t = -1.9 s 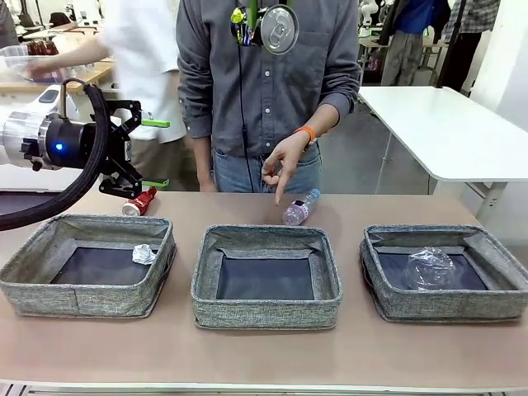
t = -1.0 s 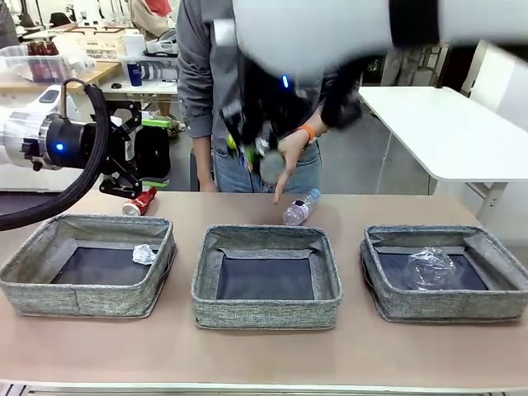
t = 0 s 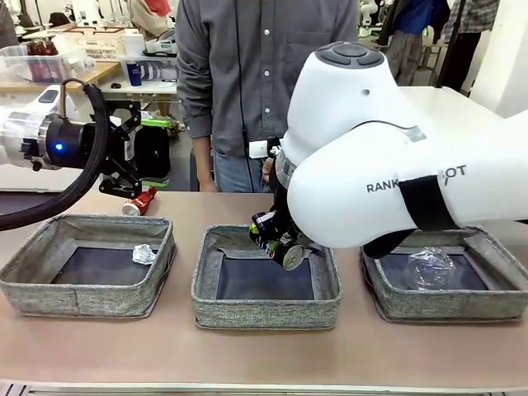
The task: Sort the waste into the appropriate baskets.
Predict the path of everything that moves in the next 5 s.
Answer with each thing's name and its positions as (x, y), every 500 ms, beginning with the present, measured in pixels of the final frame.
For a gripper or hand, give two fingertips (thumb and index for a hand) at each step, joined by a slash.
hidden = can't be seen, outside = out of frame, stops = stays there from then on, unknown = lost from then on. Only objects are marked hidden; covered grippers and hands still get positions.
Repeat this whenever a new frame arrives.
crushed black and yellow can: (277, 247) (279, 288) (271, 286) stops
hand on the left: (216, 200)/(210, 210) (215, 200)/(209, 210) (212, 200)/(205, 210) (200, 201)/(195, 212) (197, 201)/(192, 212) (199, 201)/(193, 212) (205, 195)/(200, 205) (214, 167)/(212, 174) (223, 138)/(225, 143) (197, 123)/(181, 122) (178, 158)/(152, 169)
hand on the right: (265, 172)/(276, 203) (265, 172)/(276, 203) (263, 171)/(274, 202) (290, 186)/(297, 197) (301, 199)/(306, 211) (301, 200)/(305, 211) (303, 201)/(307, 212) (307, 203)/(310, 214) (310, 205)/(313, 216) stops
robot's right gripper: (292, 238)/(270, 244) (303, 231)/(261, 243) (305, 226)/(262, 236) (312, 190)/(273, 159) (346, 163)/(344, 103) (345, 174)/(340, 122) (351, 170)/(348, 116) stops

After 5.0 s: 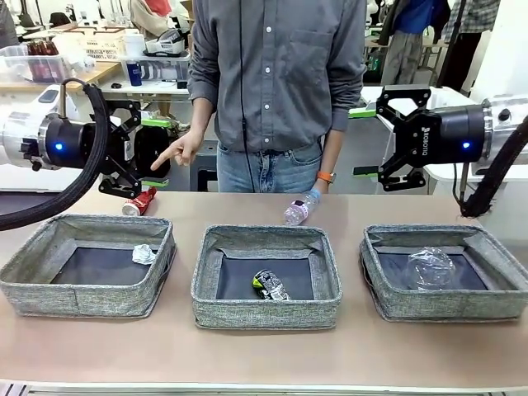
robot's left gripper: (168, 128)/(167, 181) (168, 128)/(167, 181) (166, 146)/(154, 191) (141, 177)/(110, 187) (144, 170)/(112, 170) (139, 183)/(106, 183) (141, 197)/(112, 195) (147, 199)/(119, 198) (155, 203)/(131, 203) (148, 206)/(145, 206) (149, 206)/(135, 206)

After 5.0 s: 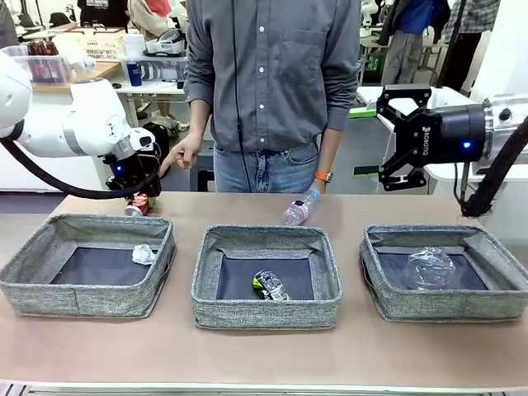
dented red soda can: (139, 202) (110, 191) (90, 197) (93, 194) (179, 155) (220, 106) (242, 65) (251, 53) (259, 45) (258, 51) (258, 50)
hand on the left: (180, 163)/(159, 177) (207, 172)/(210, 181) (200, 194)/(195, 205) (198, 200)/(192, 211) (203, 200)/(198, 211) (214, 200)/(208, 211) (223, 200)/(217, 211) (223, 200)/(217, 211) (224, 200)/(218, 211) (223, 200)/(218, 211) (227, 195)/(222, 205)
hand on the right: (310, 203)/(313, 214) (304, 202)/(307, 213) (295, 199)/(299, 211) (294, 199)/(298, 210) (301, 200)/(304, 212) (311, 202)/(313, 213) (318, 204)/(321, 215) stops
robot's left gripper: (149, 206)/(135, 206) (123, 193)/(106, 193) (108, 196)/(86, 195) (111, 192)/(90, 192) (195, 164)/(169, 170) (272, 98)/(244, 111) (265, 76)/(237, 86) (271, 67)/(244, 79) (280, 53)/(253, 68) stops
robot's right gripper: (352, 169)/(348, 115) (352, 169)/(348, 115) (352, 169)/(348, 115) (352, 169)/(348, 115) (356, 167)/(353, 113) (426, 158)/(430, 100) (414, 159)/(416, 101) stops

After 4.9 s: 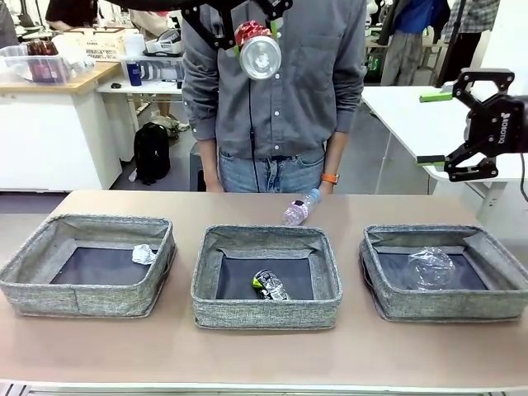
dented red soda can: (258, 50) (258, 50) (258, 50) (259, 54) (258, 72) (258, 155) (260, 224) (263, 238) (254, 255) (241, 277) (242, 277)
hand on the left: (223, 200)/(217, 210) (242, 174)/(244, 182) (259, 181)/(244, 202) (258, 182)/(243, 203) (257, 183)/(242, 204) (257, 183)/(243, 205) (257, 183)/(243, 205) (256, 183)/(242, 205) (255, 183)/(241, 204) (244, 178)/(236, 193) (220, 182)/(216, 190)
hand on the right: (318, 205)/(320, 215) (317, 205)/(319, 215) (317, 203)/(319, 214) (316, 202)/(319, 213) (316, 202)/(318, 213) (316, 202)/(319, 213) (317, 203)/(319, 214) (317, 203)/(319, 213) (315, 202)/(318, 213) (310, 202)/(313, 213) (300, 200)/(303, 211)
robot's left gripper: (280, 56)/(253, 70) (280, 56)/(253, 70) (280, 56)/(253, 70) (280, 56)/(253, 70) (281, 75)/(255, 88) (270, 151)/(247, 160) (272, 224)/(250, 229) (273, 236)/(251, 240) (282, 231)/(247, 238) (288, 222)/(245, 232) (291, 185)/(245, 201)

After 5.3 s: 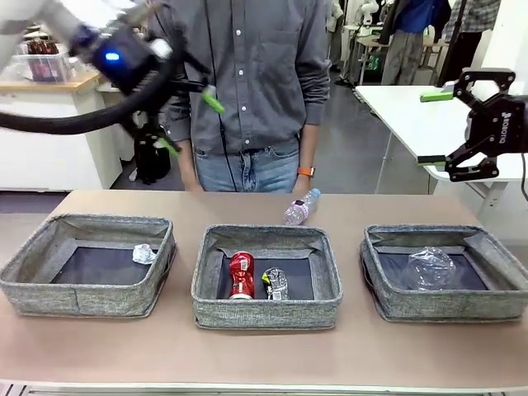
hand on the left: (203, 199)/(197, 210) (200, 200)/(194, 211) (207, 198)/(202, 210) (213, 198)/(208, 210) (217, 198)/(211, 210) (220, 198)/(214, 210) stops
hand on the right: (294, 199)/(298, 210) (294, 200)/(298, 211) (298, 200)/(302, 211) (304, 196)/(308, 206) (309, 192)/(315, 200) (308, 164)/(313, 175) (296, 145)/(305, 163) (286, 152)/(302, 176) stops
robot's left gripper: (231, 121)/(191, 156) (126, 88)/(120, 146) (132, 88)/(126, 147) stops
robot's right gripper: (415, 158)/(417, 101) (415, 158)/(417, 101) (415, 158)/(417, 101) (415, 158)/(417, 101) (415, 158)/(417, 101) (415, 158)/(417, 101) (415, 158)/(417, 101) (415, 158)/(417, 101) (387, 178)/(374, 130) (335, 206)/(300, 186) (337, 206)/(302, 189)

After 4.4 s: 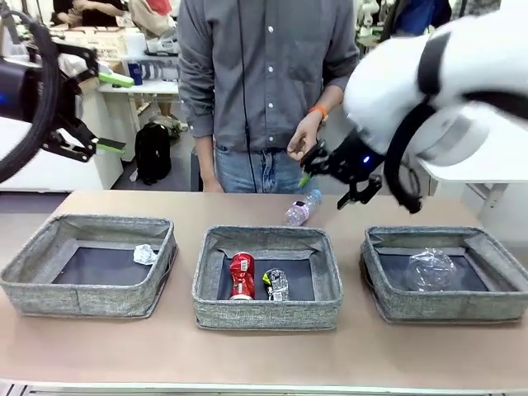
clear plastic bottle with blue cap: (302, 207) (302, 207) (302, 207) (301, 208) (300, 208) (297, 209) (298, 207) (305, 202) (299, 185) (272, 149) (258, 129)
hand on the left: (223, 198)/(217, 210) (222, 198)/(217, 210) (222, 198)/(216, 210) (221, 198)/(215, 210) (219, 198)/(213, 210) (218, 198)/(212, 210) (218, 198)/(212, 210) (217, 199)/(211, 210) (214, 199)/(208, 210) (205, 199)/(200, 210) (199, 200)/(194, 210)
hand on the right: (289, 151)/(304, 175) (288, 150)/(302, 174) (287, 149)/(301, 173) (285, 150)/(299, 174) (284, 150)/(297, 175) (283, 150)/(295, 175) (282, 151)/(294, 175) (282, 153)/(291, 175) (285, 163)/(292, 182) (291, 184)/(298, 199) (295, 199)/(300, 210)
robot's right gripper: (339, 203)/(305, 179) (340, 206)/(305, 189) (336, 209)/(302, 192) (326, 214)/(295, 202) (310, 216)/(282, 204) (298, 218)/(294, 216) (296, 215)/(294, 214) (304, 214)/(297, 211) (322, 208)/(315, 205) (323, 170)/(313, 167) (252, 144)/(242, 139)

